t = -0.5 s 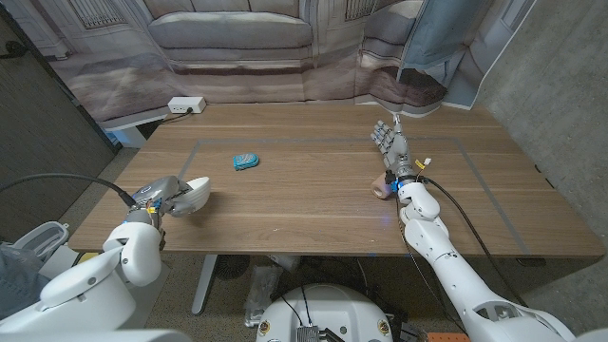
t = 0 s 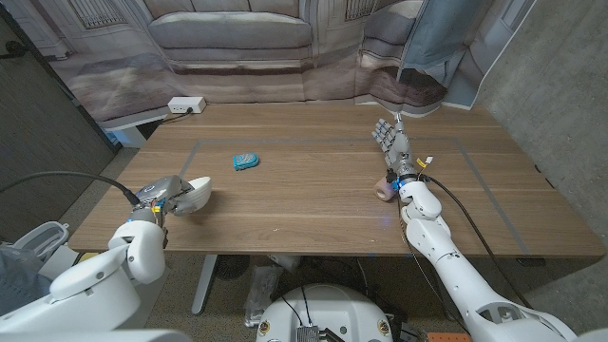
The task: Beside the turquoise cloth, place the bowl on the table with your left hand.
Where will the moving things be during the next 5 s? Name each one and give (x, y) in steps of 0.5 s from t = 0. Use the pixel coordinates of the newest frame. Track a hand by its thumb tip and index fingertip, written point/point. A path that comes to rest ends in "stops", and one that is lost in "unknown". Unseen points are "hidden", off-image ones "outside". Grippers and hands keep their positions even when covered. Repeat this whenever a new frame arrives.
left robot hand: (193, 189)/(191, 204) (193, 190)/(191, 206) (193, 192)/(191, 209) (197, 194)/(195, 210) (201, 200)/(200, 215) (203, 202)/(202, 217) (204, 204)/(203, 219) (204, 206)/(206, 218) (203, 209)/(209, 218) (204, 209)/(211, 216) (204, 206)/(209, 208)

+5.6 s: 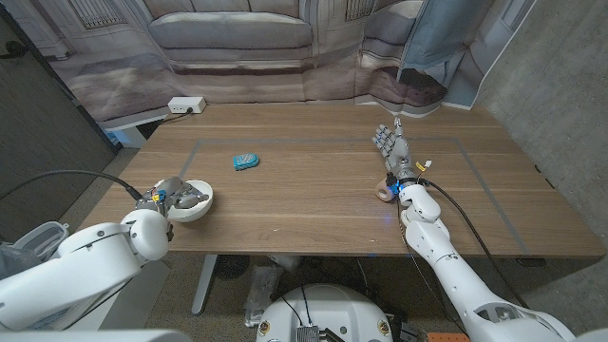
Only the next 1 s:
left robot hand: (202, 199)/(207, 197) (201, 193)/(208, 188) (200, 186)/(208, 179)

